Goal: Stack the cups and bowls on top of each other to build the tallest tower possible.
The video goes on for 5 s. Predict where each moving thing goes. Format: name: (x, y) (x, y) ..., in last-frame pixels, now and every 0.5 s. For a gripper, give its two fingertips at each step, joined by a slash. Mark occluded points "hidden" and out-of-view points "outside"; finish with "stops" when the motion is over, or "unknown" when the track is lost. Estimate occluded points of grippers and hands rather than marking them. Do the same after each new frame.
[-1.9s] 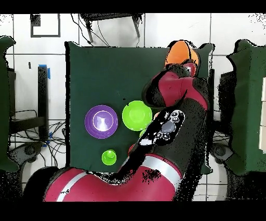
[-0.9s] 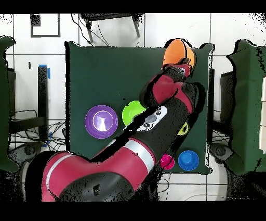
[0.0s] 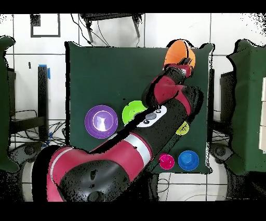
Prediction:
orange bowl: (179, 59) (179, 59) (178, 60) (177, 60) (174, 61) (174, 61) (174, 60) (174, 59) stops
gripper: (188, 58)/(188, 58) (183, 59)/(183, 59) (179, 60)/(179, 60) (175, 60)/(175, 60) (169, 57)/(169, 57) (169, 59)/(169, 59) (167, 57)/(167, 57) (168, 54)/(168, 54) (172, 53)/(172, 53) (172, 54)/(172, 54) (170, 53)/(170, 53)

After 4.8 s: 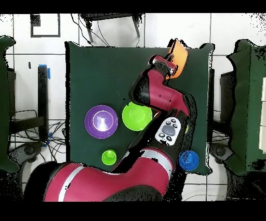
orange bowl: (176, 59) (174, 58) (171, 58) (166, 58) (161, 63) (158, 69) stops
gripper: (172, 54)/(172, 54) (169, 52)/(169, 52) (162, 51)/(162, 51) (154, 51)/(154, 51) (145, 60)/(145, 60) (141, 86)/(141, 86) (140, 95)/(140, 95) (138, 96)/(138, 96) (148, 94)/(148, 94) (158, 95)/(158, 95) (153, 97)/(153, 97)

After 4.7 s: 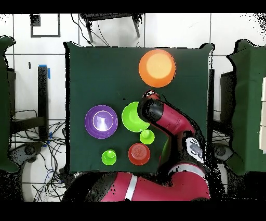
gripper: (156, 97)/(156, 97) (151, 95)/(151, 95) (152, 93)/(152, 93) (152, 92)/(152, 92) (145, 92)/(146, 92) (134, 90)/(141, 95) (123, 91)/(130, 96) (113, 91)/(119, 97) (106, 92)/(111, 98) (102, 96)/(107, 102) (100, 101)/(105, 107)

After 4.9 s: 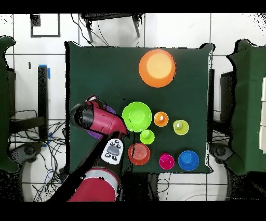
purple bowl: (101, 122) (101, 122) (102, 122) (102, 122) (106, 121) (107, 121) (108, 122) (108, 123) (108, 117) (116, 105) (130, 93)
gripper: (100, 100)/(105, 106) (101, 103)/(106, 110) (102, 103)/(107, 110) (103, 104)/(108, 110) (104, 105)/(106, 108) (104, 104)/(106, 107) (104, 106)/(105, 107) (103, 110)/(103, 110) (102, 102)/(102, 102) (108, 88)/(108, 88) (123, 77)/(123, 77)

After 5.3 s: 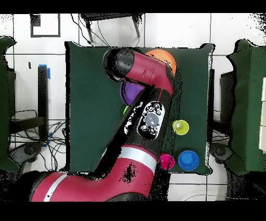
purple bowl: (140, 88) (149, 86) (153, 87) (156, 85) (161, 79) (165, 73) (162, 69) (158, 68) (160, 66) (163, 64) (164, 63)
gripper: (133, 72)/(133, 72) (141, 68)/(141, 68) (145, 69)/(145, 69) (147, 67)/(147, 67) (154, 59)/(154, 59) (157, 54)/(157, 54) (152, 51)/(152, 51) (148, 50)/(148, 50) (151, 48)/(151, 48) (153, 49)/(153, 49) (154, 49)/(154, 49)

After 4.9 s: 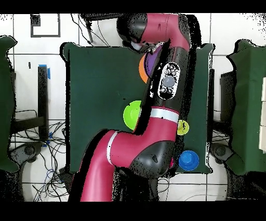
gripper: (154, 48)/(154, 48) (152, 50)/(152, 50) (152, 50)/(152, 50) (151, 49)/(154, 51) (150, 46)/(156, 51) (150, 46)/(156, 51) (148, 44)/(154, 49) (147, 41)/(153, 47) (144, 45)/(150, 51) (144, 59)/(150, 66) (151, 69)/(156, 77)

